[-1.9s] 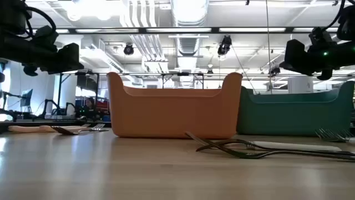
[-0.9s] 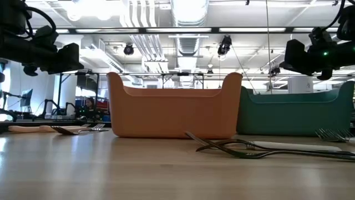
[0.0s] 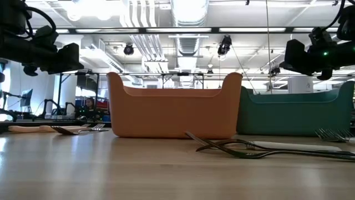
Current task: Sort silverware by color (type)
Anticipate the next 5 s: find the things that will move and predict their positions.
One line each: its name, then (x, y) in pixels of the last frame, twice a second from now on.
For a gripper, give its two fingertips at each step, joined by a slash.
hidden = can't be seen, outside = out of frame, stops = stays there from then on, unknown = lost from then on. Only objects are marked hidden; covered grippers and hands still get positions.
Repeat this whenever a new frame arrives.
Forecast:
robot's left gripper: (77, 68)/(83, 67) (77, 68)/(83, 67) (77, 68)/(83, 67) (77, 68)/(83, 67) (80, 65)/(84, 62) (93, 14)/(90, 5) outside outside outside outside outside
robot's right gripper: (279, 71)/(282, 73) (279, 72)/(282, 73) (278, 71)/(282, 74) (265, 45)/(265, 49) (260, 36)/(261, 40) (259, 19)/(258, 25) (261, 7)/(260, 13) (285, 11)/(285, 19) outside (285, 18)/(282, 28) (297, 89)/(288, 90)

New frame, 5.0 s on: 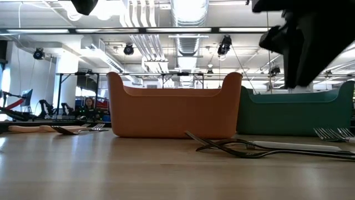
all-metal silver fork: (244, 145) (244, 145) (244, 145) (244, 145) (244, 145) (243, 139) (243, 131) (242, 123) (236, 20) (179, 37) hidden
robot's right gripper: (297, 89)/(288, 90) (270, 125)/(263, 122) (249, 120)/(245, 116) (238, 118)/(233, 111) (241, 139)/(239, 131) (241, 146)/(240, 138) (241, 147)/(241, 146) (244, 122)/(244, 122) (221, 18)/(221, 19) (173, 41)/(173, 41) (169, 96)/(169, 96)

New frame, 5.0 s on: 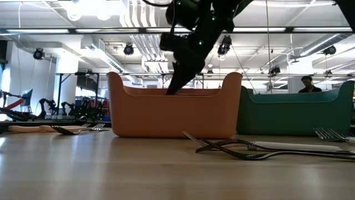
orange plastic bin: (174, 109) (175, 102) (178, 105) (180, 109) stops
robot's left gripper: outside outside outside outside outside outside outside (114, 4)/outside outside (100, 53)/(108, 48) (87, 91)/(95, 89)
robot's right gripper: (169, 96)/(169, 96) (171, 117)/(171, 117) (169, 103)/(169, 103) (174, 101)/(175, 101) (175, 115)/(175, 115) (172, 114)/(173, 114) (174, 65)/(176, 67) (217, 14)/(216, 18) outside (225, 10)/(225, 11) (215, 33)/(216, 34)

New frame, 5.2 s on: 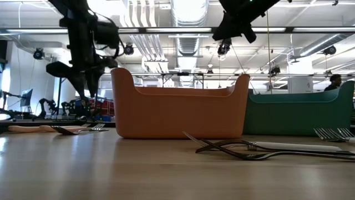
pink-handled fork: (67, 128) (67, 128) (67, 128) (67, 128) (67, 128) (68, 128) (83, 116) (120, 84) (156, 53) (161, 76) hidden
robot's left gripper: (83, 99)/(91, 97) (71, 117)/(78, 117) (66, 123)/(72, 124) (67, 124)/(73, 125) (67, 128)/(73, 129) (69, 131)/(73, 131) (69, 121)/(71, 121) (116, 72)/(117, 72) (158, 52)/(159, 51) (167, 74)/(167, 73) (167, 93)/(167, 93)
robot's right gripper: (213, 38)/(214, 39) (219, 41)/(220, 42) (220, 40)/(222, 41) (220, 40)/(222, 41) (220, 40)/(222, 41) (220, 41)/(222, 41) (220, 41)/(222, 41) (220, 40)/(222, 41) (227, 28)/(228, 29) (231, 25)/(232, 26) (230, 27)/(231, 28)

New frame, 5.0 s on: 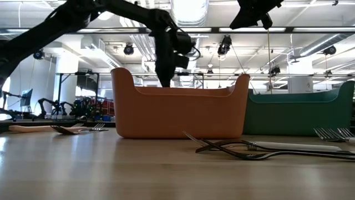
robot's left gripper: (167, 93)/(167, 93) (167, 106)/(167, 106) (167, 115)/(167, 115) (169, 116)/(169, 116) (168, 115)/(169, 115) (173, 79)/(175, 79) (172, 47)/(174, 45) (166, 31)/(168, 27) (156, 23)/(157, 19) stops
robot's right gripper: (230, 27)/(231, 28) (230, 27)/(231, 28) (230, 27)/(231, 28) (230, 27)/(231, 28) (230, 27)/(231, 28) (231, 31)/(232, 31) (228, 36)/(229, 37) (226, 9)/(226, 12) outside outside outside

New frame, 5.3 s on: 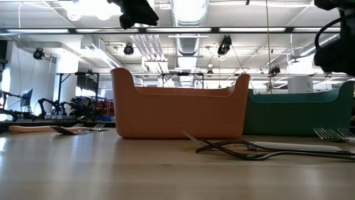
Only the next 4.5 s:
white-handled fork: (352, 137) (352, 137) (351, 134) (351, 126) (350, 117) (344, 74) (287, 31) (258, 55) hidden hidden
robot's left gripper: (156, 23)/(157, 19) (156, 23)/(157, 19) (155, 25)/(157, 21) (155, 25)/(157, 21) (155, 25)/(157, 21) (157, 23)/(158, 19) (157, 22)/(159, 18) (156, 22)/(158, 17) (147, 5)/outside outside
robot's right gripper: outside outside outside outside outside outside (266, 15)/(267, 17) (251, 66)/(251, 66) (272, 85)/(272, 85) (285, 102)/(285, 103)

